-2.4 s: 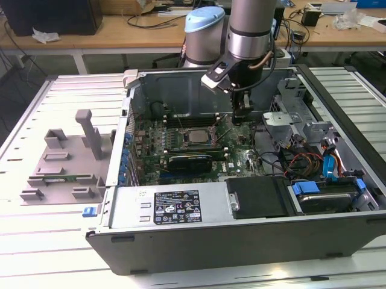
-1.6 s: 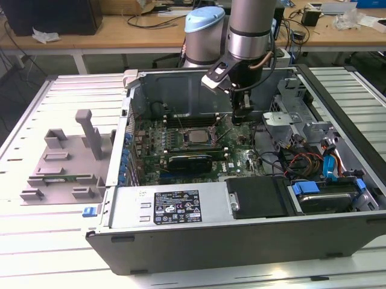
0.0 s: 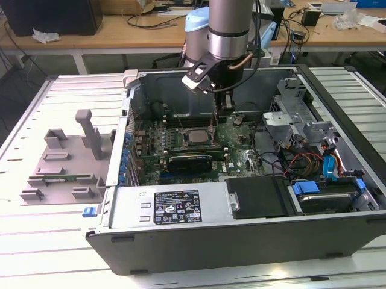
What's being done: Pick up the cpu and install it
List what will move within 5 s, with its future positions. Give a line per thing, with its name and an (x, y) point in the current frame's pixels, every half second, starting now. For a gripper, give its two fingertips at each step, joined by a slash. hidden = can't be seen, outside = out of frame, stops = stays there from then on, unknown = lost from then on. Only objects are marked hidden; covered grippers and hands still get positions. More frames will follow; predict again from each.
metal CPU socket load plate: (213, 126) (208, 129) (203, 133) (198, 135) stops
gripper: (221, 123)/(221, 123) (220, 123)/(220, 123) (219, 123)/(219, 123) (217, 123)/(217, 123) (217, 123)/(217, 123) (213, 126)/(213, 126) (210, 127)/(209, 127) stops

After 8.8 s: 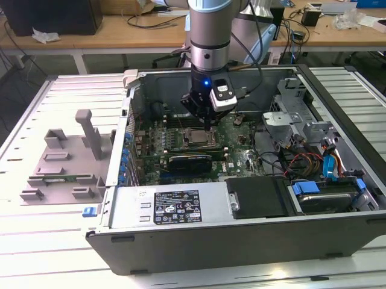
gripper: (208, 129)/(207, 129) (208, 130)/(207, 130) (208, 130)/(208, 130) (206, 131)/(205, 131) (205, 132)/(205, 132) (203, 133)/(203, 133) (197, 134)/(197, 134) (193, 134)/(192, 134) (190, 135)/(190, 135) stops

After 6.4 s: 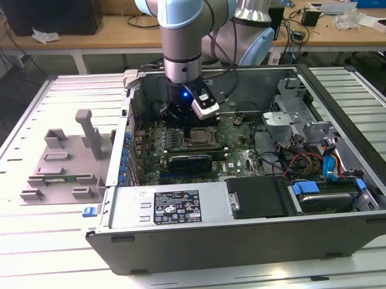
gripper: (187, 137)/(187, 137) (187, 138)/(187, 138) (187, 138)/(187, 138) (187, 138)/(187, 138) (187, 137)/(187, 137) (187, 136)/(187, 136) (187, 131)/(187, 131) (187, 127)/(187, 127) (187, 127)/(187, 127) (192, 127)/(192, 127) (202, 127)/(201, 127)

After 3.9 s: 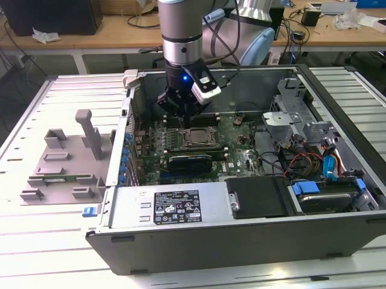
gripper: (187, 127)/(187, 127) (191, 127)/(191, 127) (201, 127)/(201, 127) (202, 128)/(201, 128) (202, 128)/(201, 128) (202, 128)/(201, 128) (202, 128)/(201, 128) (202, 128)/(202, 128) (202, 128)/(201, 128) (199, 128)/(199, 128) (193, 128)/(193, 128)

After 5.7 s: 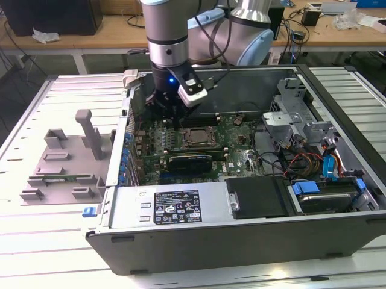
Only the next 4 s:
gripper: (178, 129)/(178, 129) (172, 129)/(172, 129) (171, 129)/(171, 129) (171, 124)/(171, 124) (171, 121)/(171, 121) (171, 117)/(171, 117) (171, 112)/(171, 112) (171, 110)/(171, 110) (174, 111)/(174, 111)

